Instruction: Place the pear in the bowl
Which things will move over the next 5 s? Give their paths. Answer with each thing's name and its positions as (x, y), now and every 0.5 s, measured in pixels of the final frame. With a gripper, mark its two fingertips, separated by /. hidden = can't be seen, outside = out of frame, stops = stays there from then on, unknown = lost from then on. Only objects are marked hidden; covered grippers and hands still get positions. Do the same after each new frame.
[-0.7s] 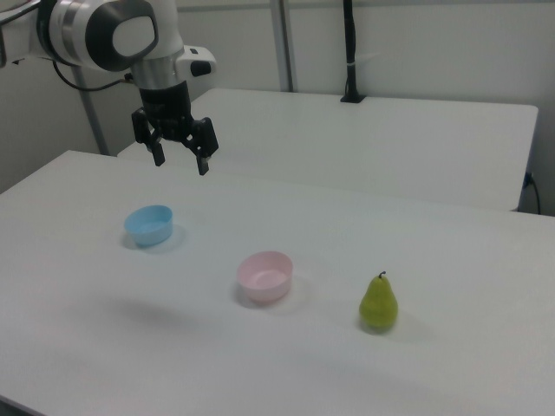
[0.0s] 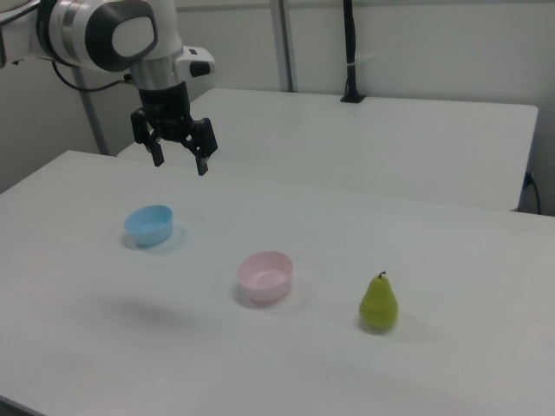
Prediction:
green pear: (379, 304) (379, 304) (379, 304) (379, 304) (379, 304) (378, 304) (376, 304) (349, 281) (310, 247) (270, 214) (257, 227)
gripper: (203, 173)/(163, 165) (203, 173)/(163, 165) (212, 173)/(172, 165) (285, 195)/(238, 193) (369, 232)/(322, 231) (395, 279)/(350, 275) (393, 305)/(359, 301) (389, 290)/(361, 287) (352, 232)/(323, 228) (285, 192)/(258, 189) (269, 235)/(245, 232)

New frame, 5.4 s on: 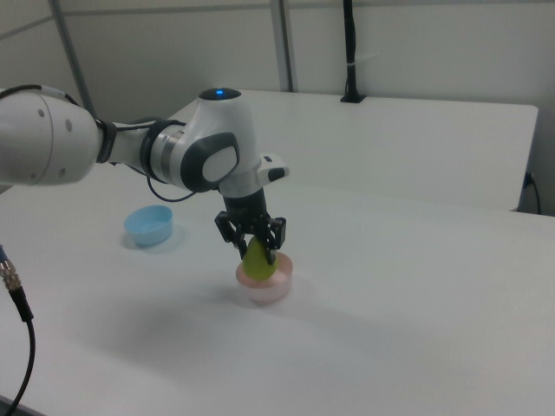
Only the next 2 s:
green pear: (259, 257) (261, 263) (264, 268) stops
gripper: (271, 261)/(247, 258) (276, 272)/(251, 268) (282, 253)/(243, 248) (251, 184)/(209, 180) (212, 168)/(171, 155)

